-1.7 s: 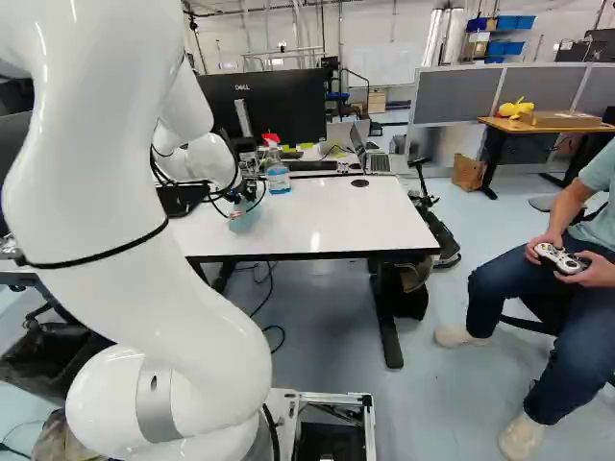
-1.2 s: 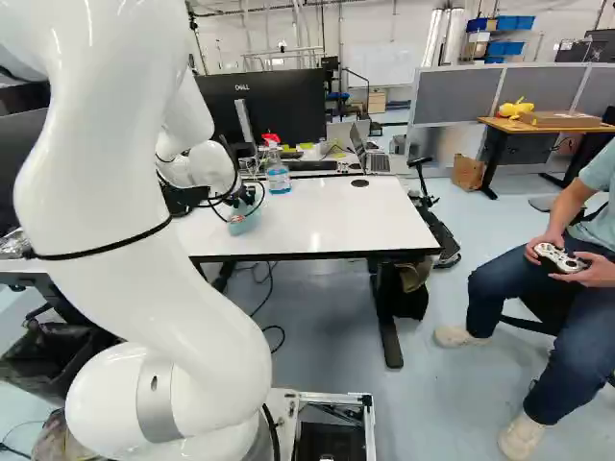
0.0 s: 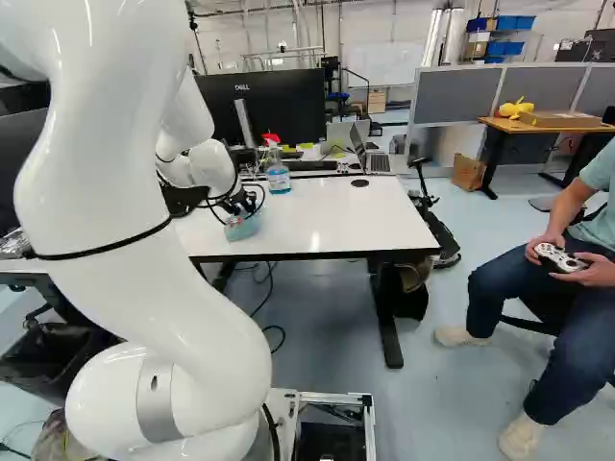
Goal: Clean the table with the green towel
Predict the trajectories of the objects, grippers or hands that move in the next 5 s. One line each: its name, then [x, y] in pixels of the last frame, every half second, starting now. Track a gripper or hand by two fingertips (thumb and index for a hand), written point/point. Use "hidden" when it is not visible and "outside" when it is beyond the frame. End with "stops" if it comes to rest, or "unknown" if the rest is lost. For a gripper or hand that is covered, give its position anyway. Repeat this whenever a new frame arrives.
green towel: [243, 226] [243, 226] [243, 226] [239, 223] [228, 223] [216, 228] [219, 233] [226, 233] [236, 229] [227, 228] [225, 231]
robot's right gripper: [248, 218]/[255, 217] [248, 221]/[256, 220] [249, 220]/[256, 219] [245, 216]/[252, 215] [232, 216]/[239, 214] [221, 221]/[228, 219] [221, 227]/[228, 226] [234, 228]/[241, 226] [242, 221]/[249, 220] [231, 220]/[238, 219] [218, 225]/[226, 223]

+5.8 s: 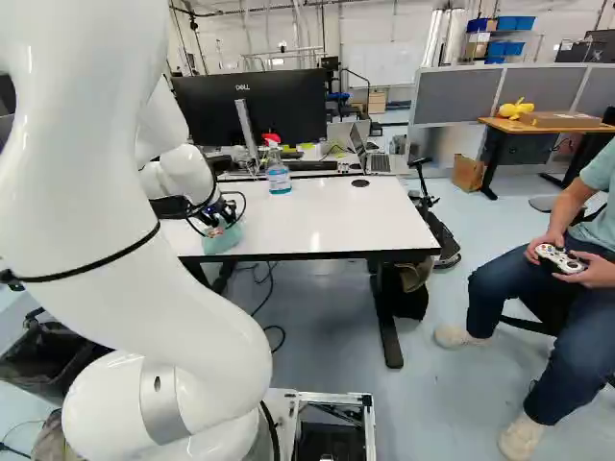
green towel: [222, 237] [223, 235] [223, 232] [220, 229] [219, 226] [227, 224] [242, 221] [257, 218] [272, 215] [288, 211] [302, 207]
robot's right gripper: [228, 230]/[236, 228] [229, 225]/[236, 224] [227, 221]/[235, 219] [225, 221]/[233, 219] [224, 220]/[232, 218] [232, 218]/[240, 217] [247, 212]/[255, 211] [263, 211]/[271, 210] [280, 208]/[287, 208] [294, 203]/[301, 203] [309, 202]/[316, 202]

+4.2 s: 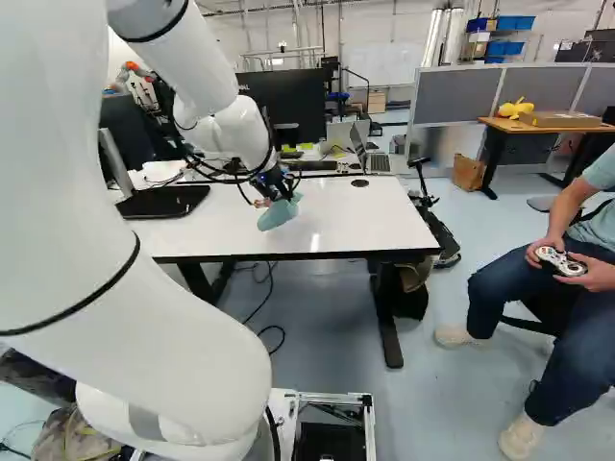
green towel: [279, 213] [294, 209] [308, 205] [322, 202] [336, 199] [349, 196] [360, 191] [367, 190] [370, 193] [372, 196] [373, 199]
white game controller: [561, 262] [563, 261] [575, 261] [585, 260] [585, 260] [584, 261] [584, 262] [588, 264] [595, 268] [602, 269] [608, 271]
human hand on the left: [560, 252]/[540, 267] [563, 250]/[543, 266] [575, 249]/[555, 267] [583, 249]/[564, 267] [583, 249]/[565, 267] [582, 249]/[564, 268] [576, 249]/[563, 268] [570, 252]/[566, 270] [579, 257]/[576, 275] [592, 262]/[589, 279] [605, 266]/[602, 284]
human hand on the right: [568, 254]/[553, 278] [572, 251]/[555, 276] [584, 250]/[569, 276] [593, 249]/[579, 276] [592, 249]/[579, 276] [590, 252]/[578, 277] [590, 252]/[577, 278] [596, 255]/[581, 281] [603, 257]/[588, 284] outside outside
robot's right gripper: [285, 206]/[293, 206] [300, 203]/[307, 203] [315, 200]/[322, 201] [329, 196]/[336, 197] [343, 195]/[351, 196] [356, 191]/[364, 192] [366, 186]/[373, 187] [375, 183]/[381, 184] [368, 181]/[389, 184] [360, 178]/[396, 183] [360, 178]/[396, 183]

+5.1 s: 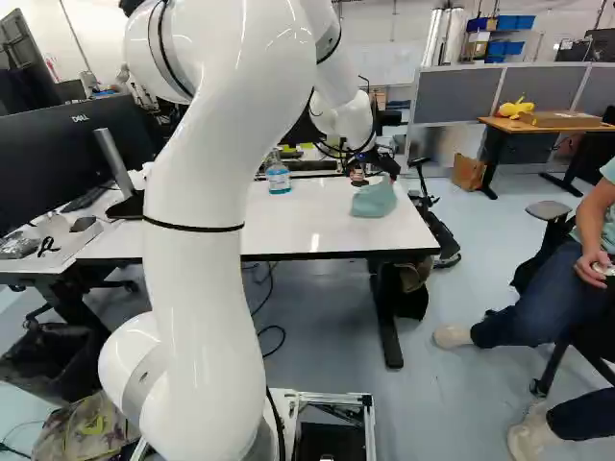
white game controller: [609, 271] [611, 275] [612, 279] [605, 266] [603, 263] [612, 284] [610, 284] [601, 273] [594, 268] [588, 264] [581, 259]
human hand on the left: [607, 267]/[604, 285] [611, 271]/[609, 289] [613, 275]/[613, 293] [589, 262]/[591, 279] [590, 256]/[588, 272] [613, 279]/[613, 299] [613, 280]/[613, 298] [595, 266]/[586, 280] [587, 261]/[578, 275] [580, 255]/[570, 270] [573, 250]/[561, 265]
robot's right gripper: [360, 178]/[396, 183] [357, 178]/[392, 183] [348, 179]/[383, 183] [334, 181]/[369, 185] [314, 187]/[351, 190] [293, 197]/[332, 199] [278, 207]/[318, 209] [268, 216]/[309, 216] [263, 220]/[306, 221] stops

